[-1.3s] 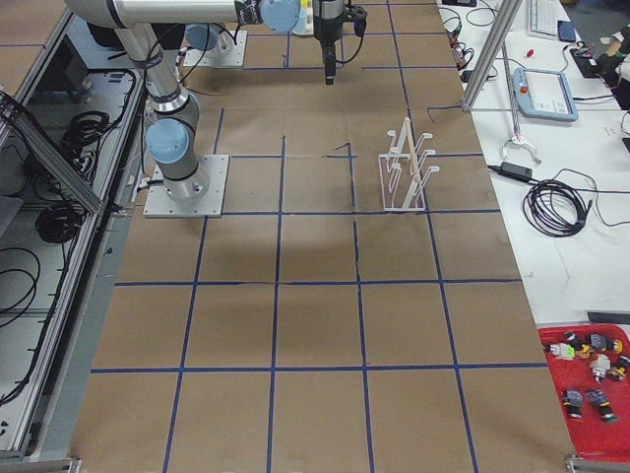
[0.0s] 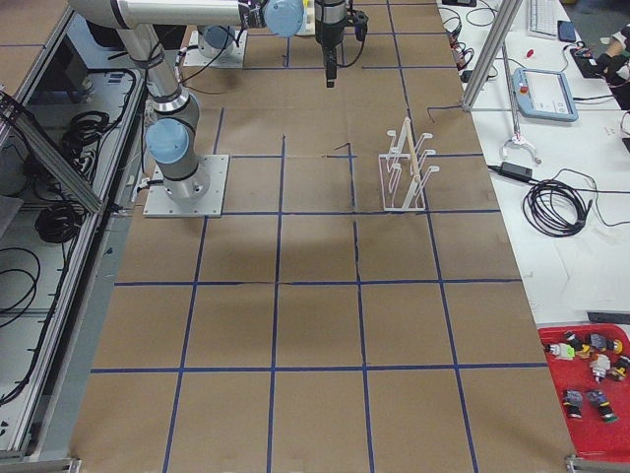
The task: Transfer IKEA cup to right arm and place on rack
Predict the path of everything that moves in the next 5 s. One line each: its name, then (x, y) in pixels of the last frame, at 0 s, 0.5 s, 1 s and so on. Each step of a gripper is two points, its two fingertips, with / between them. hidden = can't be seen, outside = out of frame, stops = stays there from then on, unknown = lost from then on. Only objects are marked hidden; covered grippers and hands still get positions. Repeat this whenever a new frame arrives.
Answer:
robot's left gripper: outside outside outside/(335, 8) (334, 10)/(334, 21) (332, 15)/(332, 23) (333, 19)/(333, 20) (336, 8)/(336, 9) outside outside outside outside
robot's right gripper: (329, 67)/(330, 87) (349, 68)/(347, 90) (373, 63)/(363, 88) (372, 62)/(362, 89) (372, 61)/(360, 88) (368, 55)/(353, 81) (364, 30)/(348, 55) (360, 12)/(347, 39) (351, 8)/(341, 36) stops

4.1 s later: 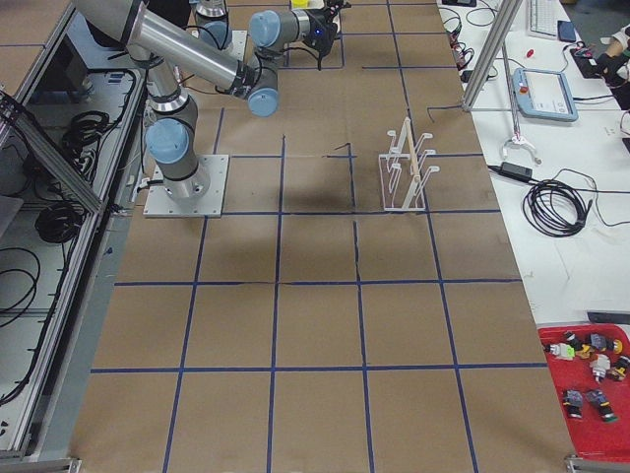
white cup: hidden (403, 0) (391, 7) (370, 21) (367, 26) stops
robot's left gripper: outside outside (381, 6)/(381, 6) (362, 21)/(361, 21) (356, 26)/(356, 26) (356, 26)/(355, 26) (355, 26)/(355, 26) (355, 26)/(355, 26) (356, 26)/(355, 26) (356, 26)/(355, 26) (361, 24)/(356, 25)
robot's right gripper: (351, 8)/(340, 35) (350, 9)/(340, 36) (351, 10)/(341, 38) (354, 22)/(342, 48) (366, 25)/(354, 51) (373, 25)/(360, 50) (376, 23)/(363, 48) (373, 20)/(361, 45) (373, 19)/(361, 42) stops

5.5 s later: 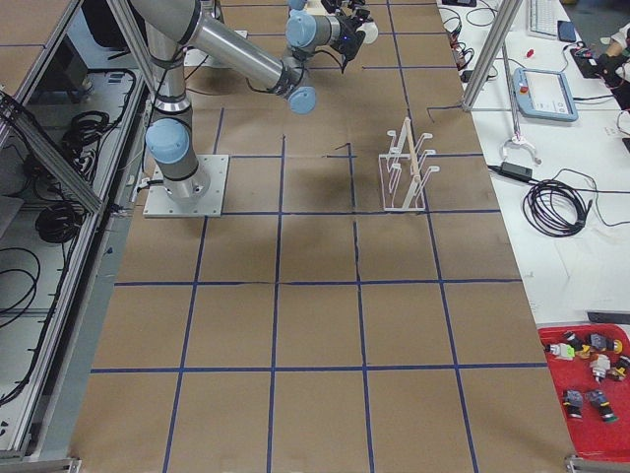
white cup: (366, 29) (381, 35) (395, 41) (411, 55) (430, 86) (437, 105) (434, 116) (432, 126) (426, 142) (424, 147) (424, 147)
robot's left gripper: (367, 17)/(349, 19) (370, 2)/(353, 5) outside/(376, 3) outside/(392, 4) outside/(374, 1) outside outside outside outside outside/(307, 8) (307, 13)/(306, 23)
robot's right gripper: (372, 21)/(363, 39) (383, 21)/(374, 40) (399, 24)/(393, 46) (414, 45)/(415, 66) (433, 75)/(438, 93) (445, 101)/(450, 118) (439, 111)/(444, 128) (432, 117)/(437, 133) (428, 114)/(434, 137) (430, 111)/(436, 134) (430, 82)/(437, 106)

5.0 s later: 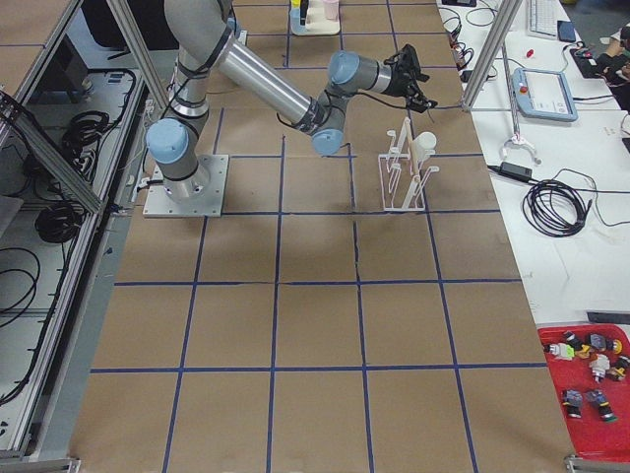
light blue cup: (298, 21) hidden hidden hidden hidden hidden hidden hidden (399, 1) (389, 9) (379, 19)
robot's left gripper: (306, 14)/(305, 24) (303, 16)/(302, 26) (301, 17)/(300, 25) (301, 16)/(301, 17) outside outside outside outside outside (379, 9)/(378, 9) (369, 21)/(368, 21)
robot's right gripper: (429, 78)/(436, 103) (409, 47)/(412, 76) (389, 32)/(387, 62) (385, 24)/(376, 53) (385, 18)/(373, 44) (384, 13)/(372, 38) (385, 12)/(373, 38) (386, 13)/(374, 38) (386, 12)/(375, 38) (387, 14)/(375, 39) (389, 23)/(377, 47)

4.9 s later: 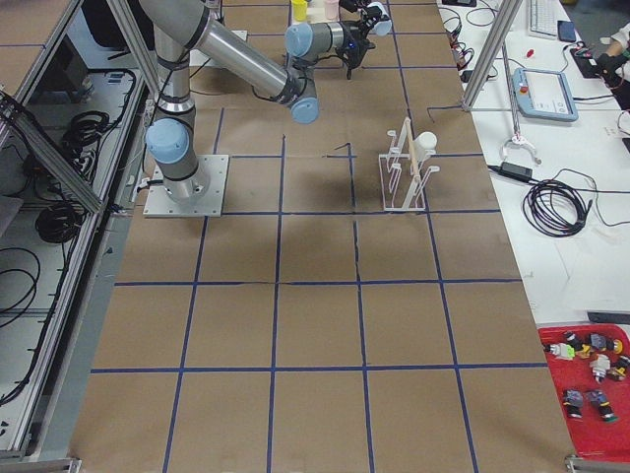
light blue cup: (379, 19) (377, 22) (378, 22) (378, 23) (378, 23) (378, 23) (378, 23) (378, 23) (378, 23) (379, 23) (389, 30)
robot's left gripper: (370, 19)/(369, 19) (369, 22)/(368, 22) (369, 22)/(368, 22) (369, 22)/(368, 22) (369, 22)/(368, 22) (369, 22)/(368, 22) (369, 22)/(368, 22) (369, 22)/(368, 22) (369, 22)/(368, 22) (374, 20)/(365, 21) (380, 11)/(361, 12)

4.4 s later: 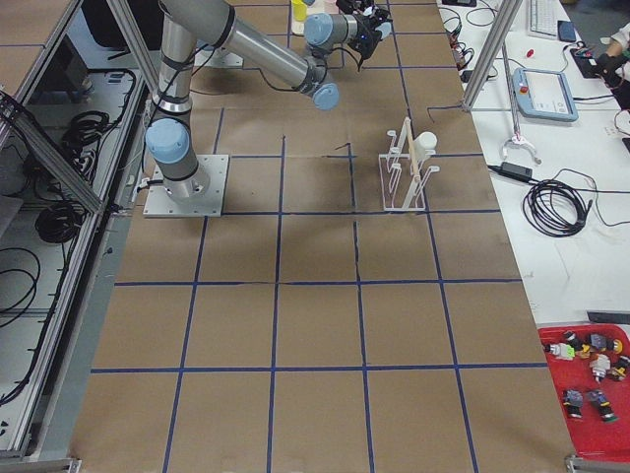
light blue cup: (378, 23) (388, 29) (397, 36) (410, 51) (428, 83) (443, 120) (447, 144) (444, 158) (436, 168) (429, 176) (429, 176)
robot's left gripper: (373, 21)/(366, 21) (379, 12)/(360, 13) outside outside (389, 7)/(390, 14) outside/(362, 0) outside outside stops
robot's right gripper: (392, 21)/(383, 38) (392, 21)/(383, 38) (402, 24)/(393, 41) (421, 38)/(417, 59) (438, 71)/(439, 91) (453, 109)/(457, 128) (459, 133)/(465, 150) (454, 145)/(459, 162) (445, 152)/(449, 170) (443, 148)/(449, 173) (446, 142)/(452, 167)

